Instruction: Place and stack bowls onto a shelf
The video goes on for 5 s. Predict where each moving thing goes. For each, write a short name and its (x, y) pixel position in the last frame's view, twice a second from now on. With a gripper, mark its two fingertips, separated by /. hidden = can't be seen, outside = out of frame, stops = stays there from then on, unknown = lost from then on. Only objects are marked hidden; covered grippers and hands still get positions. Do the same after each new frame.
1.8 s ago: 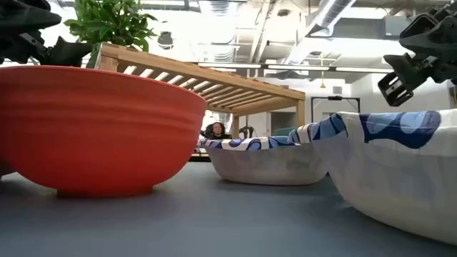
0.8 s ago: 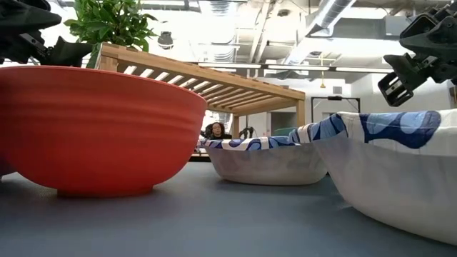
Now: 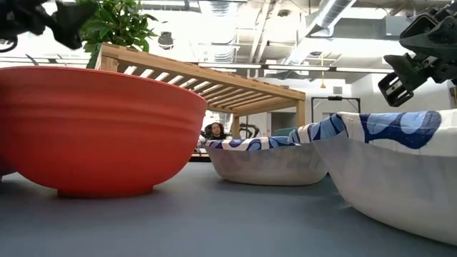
pink bowl: (1, 148) (1, 148) (1, 148) (1, 148) (1, 148) (1, 148) (1, 148) hidden hidden (53, 29) (125, 3)
robot's left gripper: outside outside outside outside (97, 3)/outside (50, 81)/(33, 70) (18, 105)/outside outside outside (44, 5)/(44, 5) outside
robot's right gripper: (401, 47)/(386, 61) (401, 47)/(386, 61) (385, 53)/(374, 67) (382, 55)/(371, 68) (372, 51)/(363, 64) (370, 53)/(362, 65) (369, 56)/(362, 68) (368, 60)/(361, 72) stops

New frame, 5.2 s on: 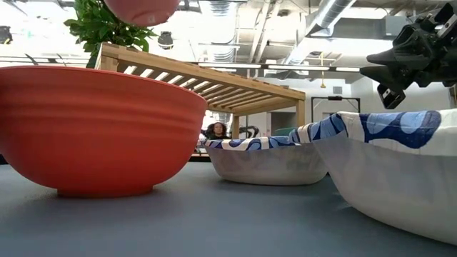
pink bowl: (141, 4) (162, 27) (208, 32) (218, 50) (206, 63) (210, 58) (218, 60) (223, 61) stops
robot's left gripper: outside (143, 28)/(143, 28) (189, 40)/(189, 40) (198, 57)/(198, 57) (186, 65)/(186, 65) (192, 63)/(192, 63) (198, 63)/(207, 56) (199, 63)/(210, 53) (191, 52)/(201, 43) (183, 6)/outside outside

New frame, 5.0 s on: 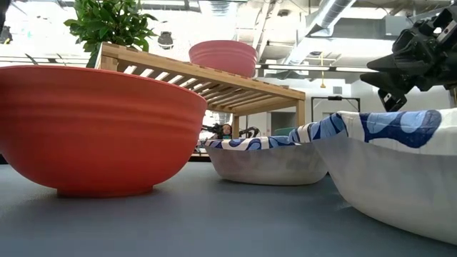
green bowl: (315, 151) (315, 151) (315, 151) (315, 151) (315, 151) (315, 151) hidden (312, 121) (313, 133) (317, 112) (321, 69)
white paper bowl with blue patterned rim: (267, 160) (267, 160) (267, 160) (267, 160) (267, 160) (267, 160) (273, 144) (270, 156) stops
robot's left gripper: outside (294, 62)/(298, 63) (313, 69)/(318, 72) (316, 79)/(321, 84) (326, 91)/(330, 98) (321, 106)/(326, 113) (313, 127)/(314, 132) (328, 102)/(328, 102) (328, 109)/(328, 109) (335, 79)/(335, 79) (333, 39)/(333, 39)
robot's right gripper: (368, 67)/(362, 78) (368, 68)/(362, 79) (368, 68)/(362, 79) (369, 68)/(362, 79) (369, 68)/(362, 79) (369, 68)/(362, 79) (369, 68)/(362, 79) (369, 68)/(362, 79) (369, 68)/(362, 79) (368, 68)/(361, 79) (366, 19)/(360, 30)

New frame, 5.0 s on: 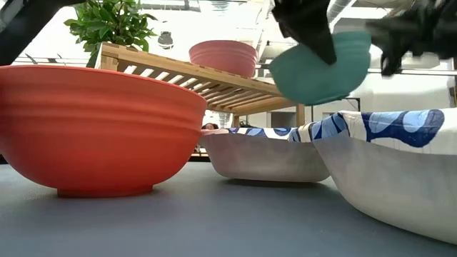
green bowl: (321, 69) (277, 11) (219, 6) (218, 17) (218, 25) (220, 33) (222, 40) (222, 42) stops
robot's left gripper: (333, 39)/(333, 39) outside outside (230, 6)/(230, 6) (230, 3)/(230, 3) (232, 16)/(232, 16) (228, 28)/(228, 28) (228, 29)/(228, 29) (229, 29)/(229, 28) stops
robot's right gripper: (366, 19)/(360, 30) (359, 32)/(360, 39) (358, 55)/(359, 61) (358, 57)/(360, 63) stops

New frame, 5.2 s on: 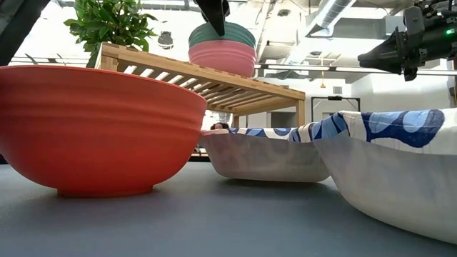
robot's left gripper: (230, 33)/(228, 25) (229, 34)/(227, 28) (228, 34)/(227, 30) (228, 19)/(229, 15) outside outside outside outside outside (216, 2)/outside (212, 14)/(223, 10)

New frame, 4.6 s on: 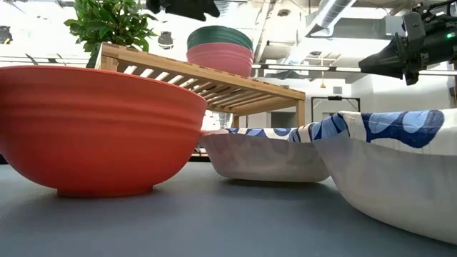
robot's left gripper: (214, 12)/(225, 9) (210, 5)/(221, 1) (206, 23)/(217, 20) outside outside outside (13, 6)/outside (36, 14)/outside (66, 32)/(57, 2) (86, 41)/(83, 16) (46, 24)/outside

